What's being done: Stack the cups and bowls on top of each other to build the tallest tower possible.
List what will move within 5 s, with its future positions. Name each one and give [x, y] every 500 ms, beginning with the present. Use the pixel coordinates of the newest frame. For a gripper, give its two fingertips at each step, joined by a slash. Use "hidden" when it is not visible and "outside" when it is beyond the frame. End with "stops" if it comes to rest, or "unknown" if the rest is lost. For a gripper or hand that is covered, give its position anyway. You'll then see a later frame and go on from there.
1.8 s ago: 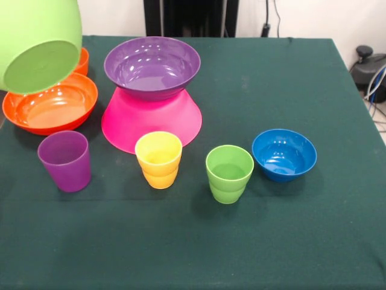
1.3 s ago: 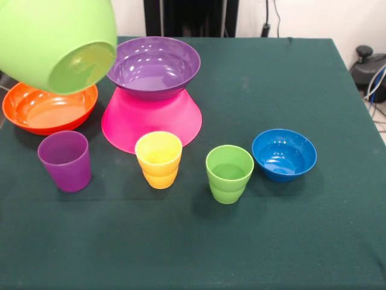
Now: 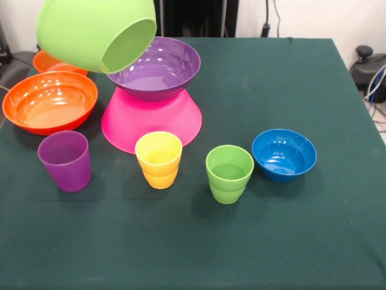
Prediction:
light green bowl: [95, 28] [118, 35] [142, 47] [159, 54] [166, 48] [179, 46] [197, 43] [205, 36] [211, 30] [202, 26] [198, 22]
gripper: outside outside outside [168, 2]/[168, 2] outside outside outside outside outside outside outside

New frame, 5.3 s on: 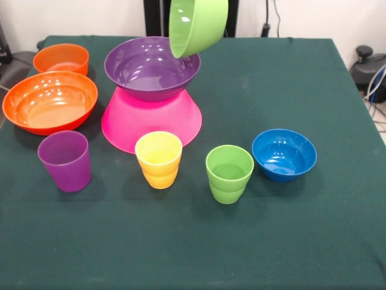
light green bowl: [198, 20] [194, 15] [187, 11] [187, 17] [195, 18] [201, 10] [194, 6] [185, 4] [179, 4] [174, 5] [180, 4]

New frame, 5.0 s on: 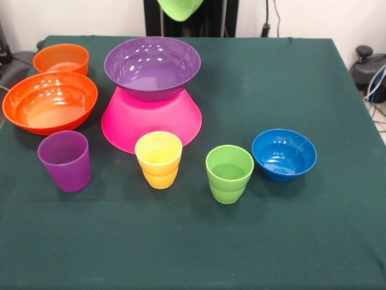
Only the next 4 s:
light green bowl: [180, 4] [183, 3] [176, 1] [162, 2] [159, 2] [159, 2] [160, 2] [171, 2] [189, 2]

